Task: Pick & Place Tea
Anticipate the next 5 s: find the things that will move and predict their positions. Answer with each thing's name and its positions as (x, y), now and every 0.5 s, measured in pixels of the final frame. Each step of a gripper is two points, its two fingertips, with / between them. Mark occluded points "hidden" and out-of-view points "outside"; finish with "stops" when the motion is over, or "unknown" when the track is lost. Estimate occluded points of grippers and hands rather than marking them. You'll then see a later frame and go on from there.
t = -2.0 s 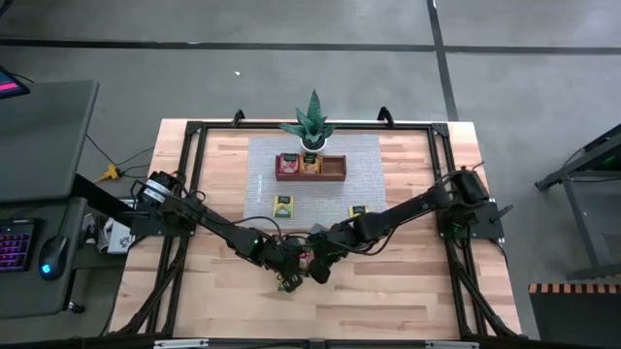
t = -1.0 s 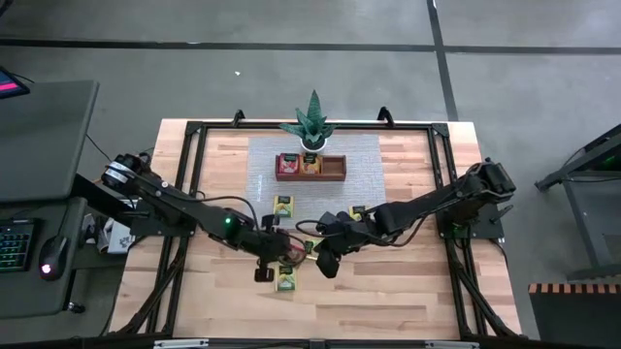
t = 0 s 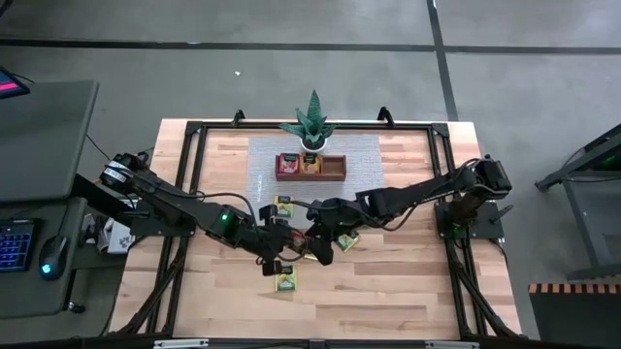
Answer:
red tea bag: (299, 240) (300, 239) (301, 239) (306, 237) (312, 225) (313, 223) (313, 221) (312, 227) (314, 231) (312, 231) (308, 228)
orange tea bag: (309, 249) (306, 248) (305, 247) (306, 239) (310, 225) (310, 223) (310, 220) (309, 226) (310, 230) (308, 230) (305, 227)
robot's left gripper: (292, 241)/(292, 241) (294, 243)/(294, 243) (293, 241)/(293, 241) (277, 217)/(279, 221) (282, 210)/(284, 215) (297, 213)/(298, 218) (304, 216)/(305, 222) (302, 235)/(301, 241) (304, 223)/(300, 243) (305, 220)/(302, 241) (306, 220)/(305, 233)
robot's right gripper: (302, 248)/(304, 238) (301, 248)/(302, 243) (301, 246)/(301, 245) (306, 240)/(306, 240) (317, 225)/(317, 225) (316, 228)/(316, 228) (318, 226)/(318, 225) (318, 231)/(318, 231) (322, 233)/(322, 232) (317, 236)/(317, 235) (313, 233)/(313, 233)

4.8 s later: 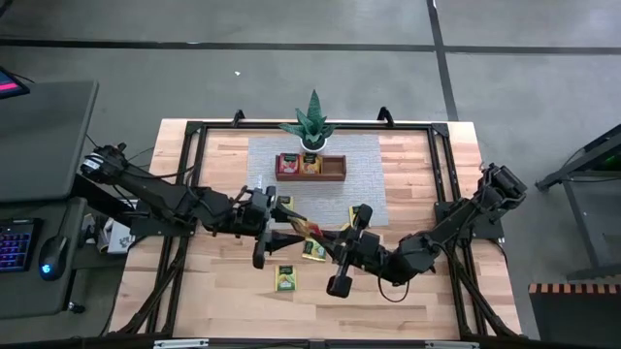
robot's left gripper: (306, 220)/(305, 237) (306, 226)/(306, 227) (305, 227)/(305, 227) (290, 224)/(290, 224) (288, 220)/(288, 220) (304, 215)/(304, 215) (306, 215)/(306, 215) (303, 216)/(303, 216) (303, 217)/(303, 217) (303, 215)/(303, 215) (295, 201)/(296, 217)
robot's right gripper: (313, 233)/(313, 233) (313, 233)/(313, 232) (316, 233)/(318, 226) (324, 235)/(324, 223) (317, 227)/(316, 217) (317, 226)/(317, 216) (310, 222)/(310, 212) (304, 221)/(304, 211) (304, 218)/(304, 214) (304, 215)/(304, 215) (303, 209)/(303, 209)

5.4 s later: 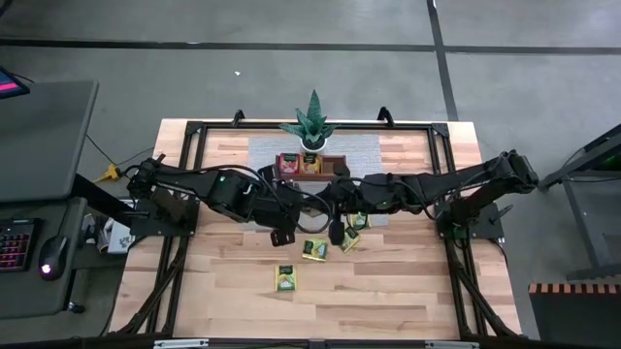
red tea bag: hidden hidden (344, 186) (326, 172) (314, 168) (310, 166) stops
orange tea bag: hidden hidden (343, 187) (324, 173) (312, 169) stops
robot's left gripper: (293, 195)/(297, 210) (264, 170)/(272, 184) (247, 184)/(257, 196) (247, 178)/(257, 189) (232, 173)/(241, 183) (230, 175)/(236, 185) (231, 175)/(237, 186) stops
robot's right gripper: (303, 203)/(303, 203) (321, 185)/(321, 185) (344, 176)/(344, 176) (322, 160)/(322, 160) (310, 155)/(310, 155) (309, 153)/(309, 153) (311, 151)/(311, 151) (309, 154)/(309, 154) stops

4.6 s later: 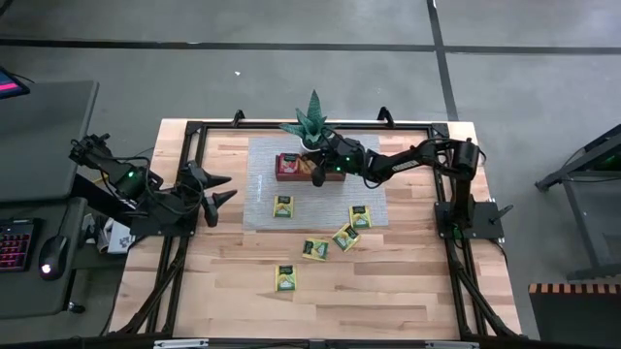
robot's left gripper: (232, 179)/(237, 190) (232, 180)/(237, 191) (232, 181)/(237, 193) (232, 181)/(237, 193) (232, 181)/(237, 193) (232, 181)/(237, 193) (232, 181)/(237, 193) (232, 182)/(237, 193) (233, 183)/(238, 195) (233, 185)/(238, 197) (239, 189)/(244, 201)

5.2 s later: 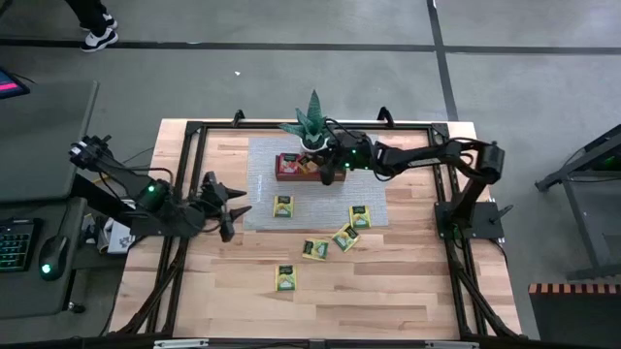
robot's left gripper: (246, 193)/(251, 205) (276, 178)/(279, 190) (292, 163)/(296, 171) (293, 157)/(297, 165) (293, 156)/(295, 165) (295, 156)/(297, 165) (298, 156)/(301, 165) (299, 157)/(302, 166) (300, 161)/(301, 165) (302, 161)/(302, 161) (300, 158)/(300, 158)
robot's right gripper: (310, 158)/(313, 153) (318, 174)/(322, 167) (321, 170)/(325, 163) (322, 171)/(326, 163) (323, 172)/(327, 164) (324, 172)/(327, 164) (324, 172)/(327, 164) (324, 172)/(328, 164) (325, 171)/(329, 162) (326, 171)/(330, 163) (330, 175)/(334, 167)

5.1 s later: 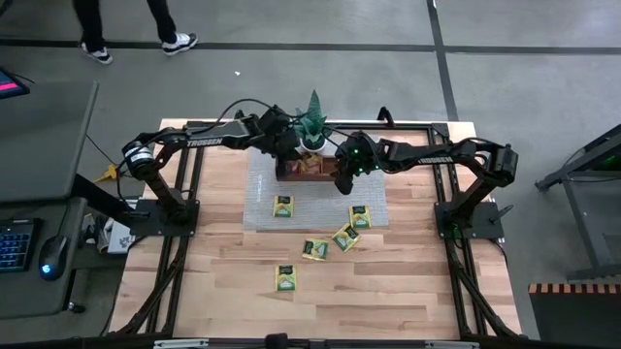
robot's left gripper: (301, 157)/(301, 157) (300, 165)/(300, 165) (299, 164)/(299, 164) (299, 163)/(299, 163) (298, 156)/(299, 162) (295, 147)/(298, 156) (279, 158)/(282, 167) (270, 188)/(275, 195) (277, 204)/(283, 211) (275, 208)/(281, 214) (271, 212)/(277, 220)
robot's right gripper: (330, 174)/(333, 167) (330, 174)/(333, 166) (330, 175)/(333, 167) (330, 175)/(333, 167) (330, 175)/(333, 167) (328, 173)/(332, 165) (331, 181)/(333, 173) (316, 191)/(318, 182) (305, 203)/(306, 193) (304, 205)/(305, 196) (303, 207)/(304, 198)

